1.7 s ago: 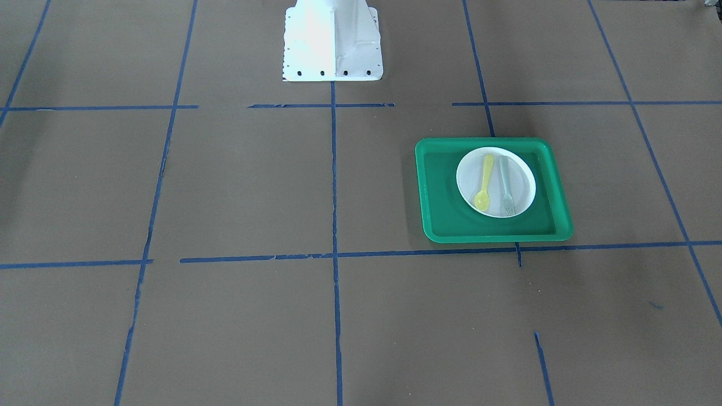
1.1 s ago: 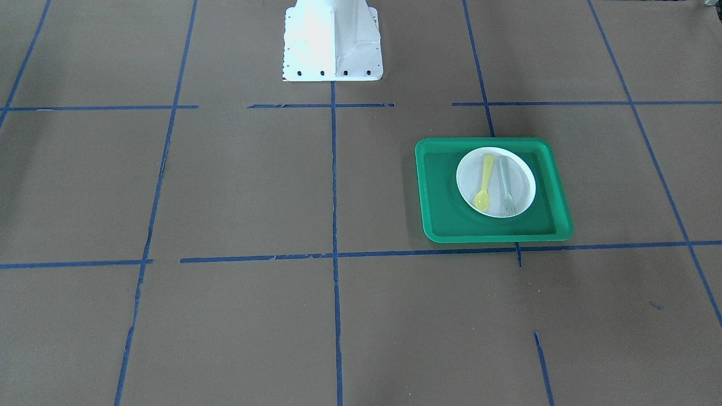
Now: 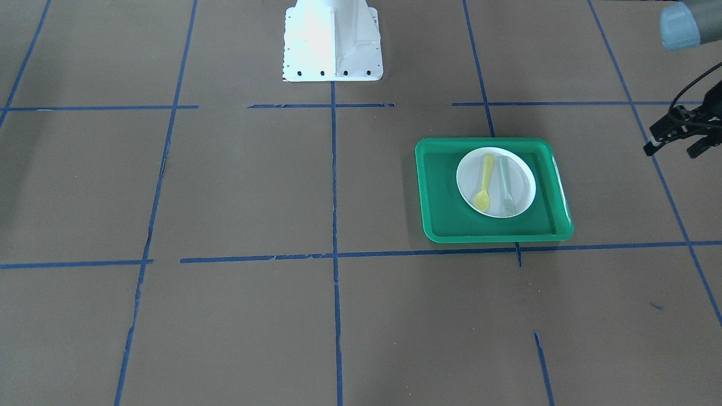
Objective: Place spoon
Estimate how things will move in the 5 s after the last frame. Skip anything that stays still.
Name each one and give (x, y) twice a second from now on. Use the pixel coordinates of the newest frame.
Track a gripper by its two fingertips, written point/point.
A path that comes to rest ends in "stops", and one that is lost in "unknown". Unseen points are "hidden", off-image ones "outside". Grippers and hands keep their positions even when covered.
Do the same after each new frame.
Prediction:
robot's left gripper: (696, 155)/(653, 153) (596, 171)/(556, 170) (530, 181)/(492, 182) (506, 185)/(475, 186) (500, 191)/(473, 191) (498, 192)/(473, 193) (496, 192)/(472, 192) (491, 192)/(470, 192) (485, 191)/(478, 191) (484, 190)/(478, 190) (489, 182)/(483, 182)

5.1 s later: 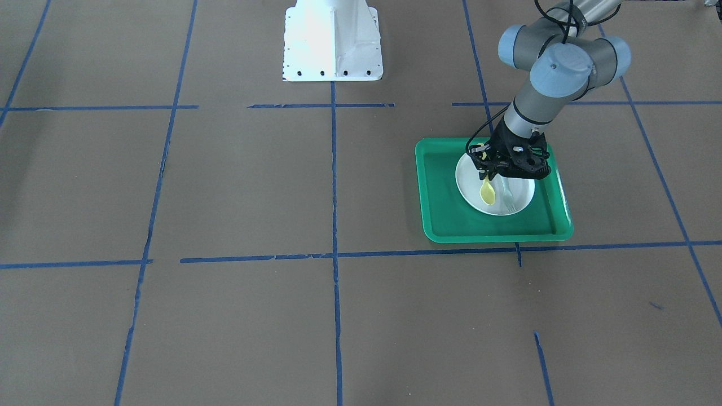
yellow plastic spoon: (485, 178) (469, 183) (454, 187) (448, 189) (446, 188) stops
robot's left gripper: (493, 178)/(487, 178) (478, 180)/(471, 180) (455, 193)/(448, 193) (450, 196)/(443, 197) (447, 196)/(441, 196) (446, 195)/(439, 195) (448, 193)/(434, 193) (471, 182)/(449, 181) (560, 185)/(511, 183) (702, 187)/(640, 183) outside

